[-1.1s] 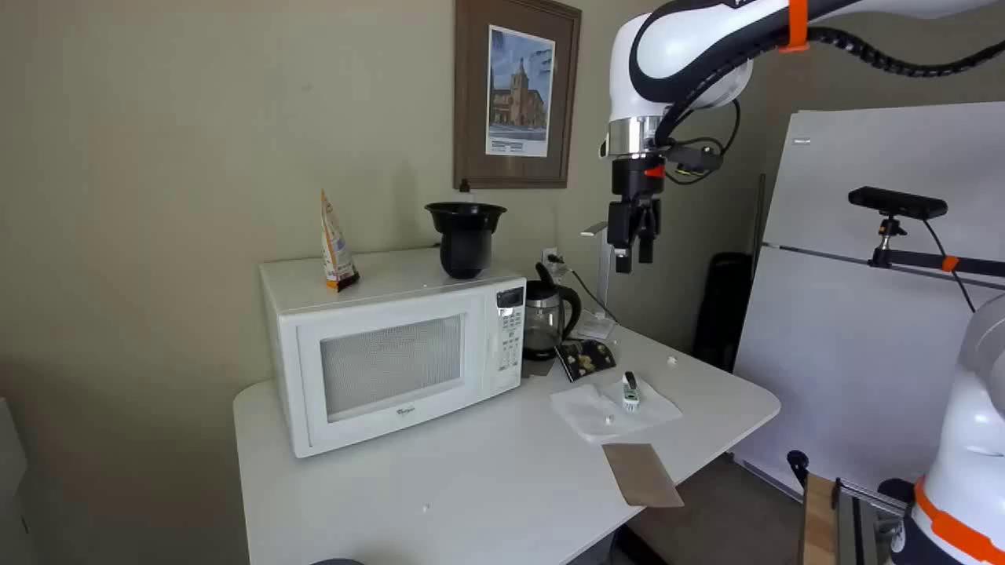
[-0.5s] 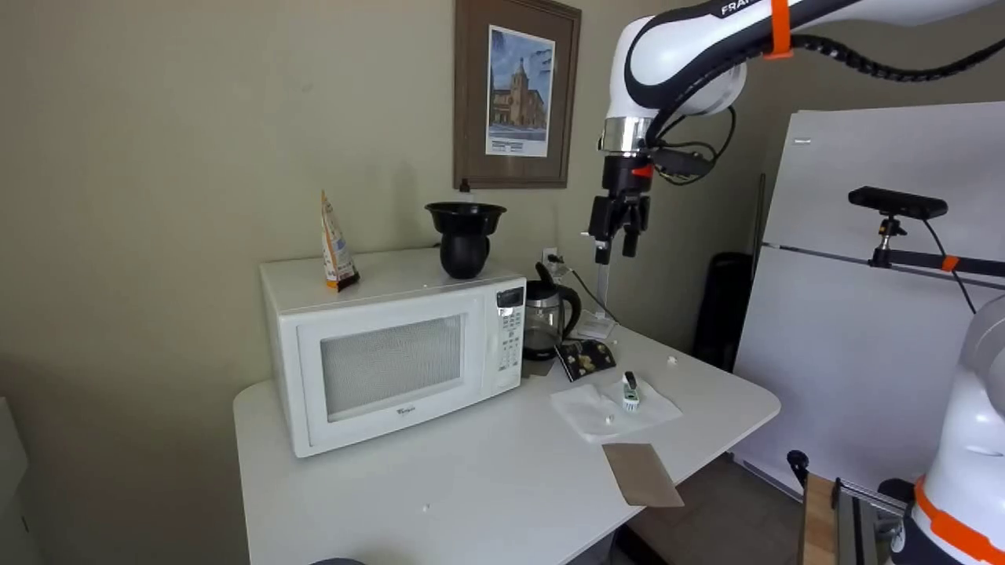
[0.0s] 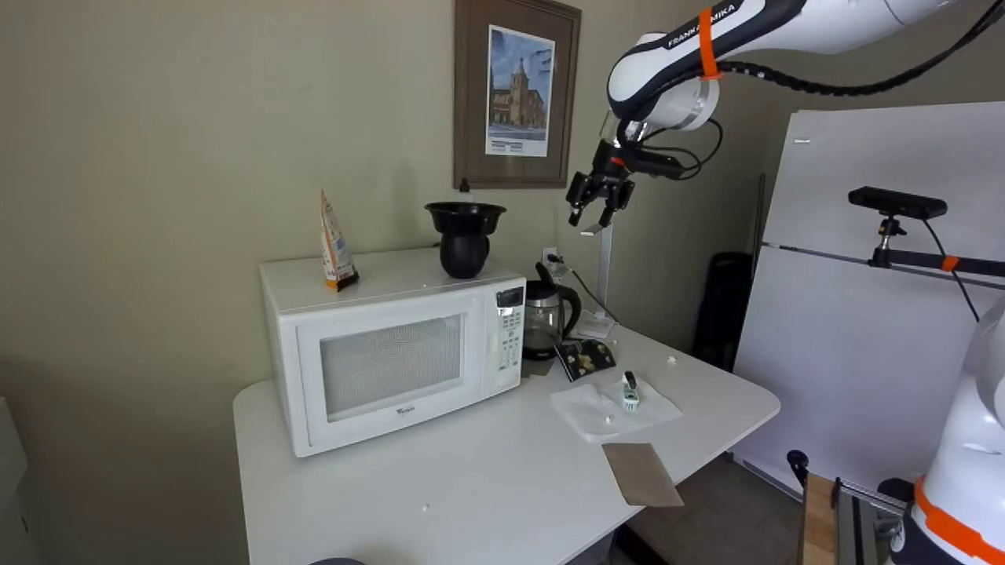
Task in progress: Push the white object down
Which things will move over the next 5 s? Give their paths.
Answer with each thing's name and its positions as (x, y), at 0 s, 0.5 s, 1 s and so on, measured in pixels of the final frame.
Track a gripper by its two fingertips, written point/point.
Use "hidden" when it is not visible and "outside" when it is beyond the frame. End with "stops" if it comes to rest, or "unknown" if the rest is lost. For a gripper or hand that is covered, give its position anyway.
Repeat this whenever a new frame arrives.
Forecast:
white desk lamp: (601, 279) (601, 279) (601, 279) (601, 280) (600, 283) (598, 287) (598, 290) (598, 290) (598, 291) (596, 299) (595, 308)
gripper: (602, 225)/(574, 225) (588, 211)/(577, 209) (585, 213)/(585, 213) (590, 230)/(590, 230) (589, 244)/(589, 244) (591, 259)/(590, 259) (583, 265)/(583, 265) (583, 264)/(583, 264) (583, 264)/(582, 264) (585, 282)/(585, 282) (589, 294)/(589, 294)

